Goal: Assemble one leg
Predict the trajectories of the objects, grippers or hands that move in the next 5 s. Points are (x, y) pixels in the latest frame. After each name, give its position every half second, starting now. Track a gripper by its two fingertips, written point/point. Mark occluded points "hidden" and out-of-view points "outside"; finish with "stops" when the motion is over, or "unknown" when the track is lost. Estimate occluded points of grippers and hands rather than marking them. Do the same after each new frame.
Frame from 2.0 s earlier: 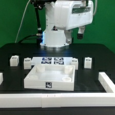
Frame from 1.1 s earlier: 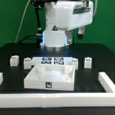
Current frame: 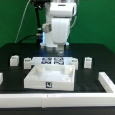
white square tabletop: (51, 77) (51, 77) (51, 77) (53, 77) (52, 77) (52, 77) (52, 77) (52, 77) (49, 76) (50, 77) (58, 80)
gripper: (61, 54)/(63, 49) (61, 55)/(63, 50) (61, 69)/(63, 63) (57, 71)/(59, 65) (58, 69)/(61, 63) (59, 69)/(62, 63) (59, 71)/(61, 65) (58, 71)/(60, 67) (58, 69)/(59, 69) (58, 69)/(59, 69) (61, 72)/(61, 71)

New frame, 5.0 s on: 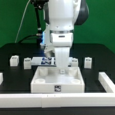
white square tabletop: (58, 80) (59, 80) (69, 82) (79, 84) stops
gripper: (61, 72)/(61, 71) (63, 72)/(63, 72) (71, 74)/(71, 73) (80, 76)/(80, 75) (80, 77)/(79, 74) (81, 79)/(79, 72) (81, 73)/(80, 67) (81, 62)/(82, 58) (78, 61)/(88, 58) (76, 61)/(92, 59) (76, 60)/(92, 60)

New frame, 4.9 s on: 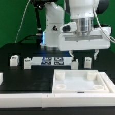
white table leg with tags: (88, 63) (88, 63) (88, 63) (88, 63) (88, 63) (88, 63) (88, 63) (88, 63) (89, 56) (90, 50) (88, 52)
gripper: (76, 60)/(92, 60) (82, 60)/(98, 59) (83, 59)/(99, 59) (80, 58)/(95, 59) (83, 58)/(99, 58) (81, 62)/(96, 62) (81, 63)/(95, 62) (85, 63)/(92, 62) (86, 60)/(92, 59) (87, 48)/(94, 48) (85, 52)/(92, 52)

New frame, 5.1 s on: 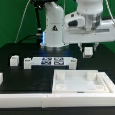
white table leg with tags: (88, 52) (89, 52) (92, 53) (94, 55) (94, 57) (95, 62) (92, 64) (96, 69) (100, 73) (99, 76) (99, 76)
gripper: (84, 51)/(92, 51) (86, 50)/(93, 49) (88, 52)/(95, 52) (90, 51)/(98, 50) (89, 53)/(98, 53) (90, 57)/(99, 57) (87, 60)/(96, 59) (93, 66)/(102, 66) (94, 69)/(104, 68) (93, 73)/(102, 72) (89, 73)/(107, 72)

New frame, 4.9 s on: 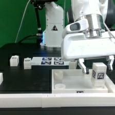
white square tabletop: (77, 84) (77, 84) (77, 84) (77, 84) (77, 84) (77, 84) (78, 84) (78, 84) (79, 83) (80, 83) (80, 83)
white table leg with tags: (99, 76) (99, 76) (99, 76) (99, 76) (99, 76) (99, 76) (99, 75) (99, 75) (99, 75) (101, 75) (101, 75)
gripper: (89, 73)/(106, 72) (88, 74)/(108, 71) (86, 69)/(106, 67) (88, 71)/(108, 67) (89, 70)/(109, 66) (87, 71)/(107, 67) (92, 70)/(103, 68) (93, 70)/(103, 69) (96, 69)/(106, 70) (100, 68)/(108, 71) (91, 69)/(112, 72)

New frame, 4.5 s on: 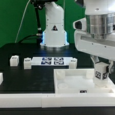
gripper: (100, 68)/(108, 71) (91, 69)/(112, 72) (92, 71)/(113, 69) (94, 72)/(107, 69) (96, 71)/(105, 70) (98, 70)/(107, 72) (98, 70)/(109, 73) (91, 71)/(114, 72) (92, 73)/(113, 70) (97, 72)/(107, 71) (96, 72)/(106, 73)

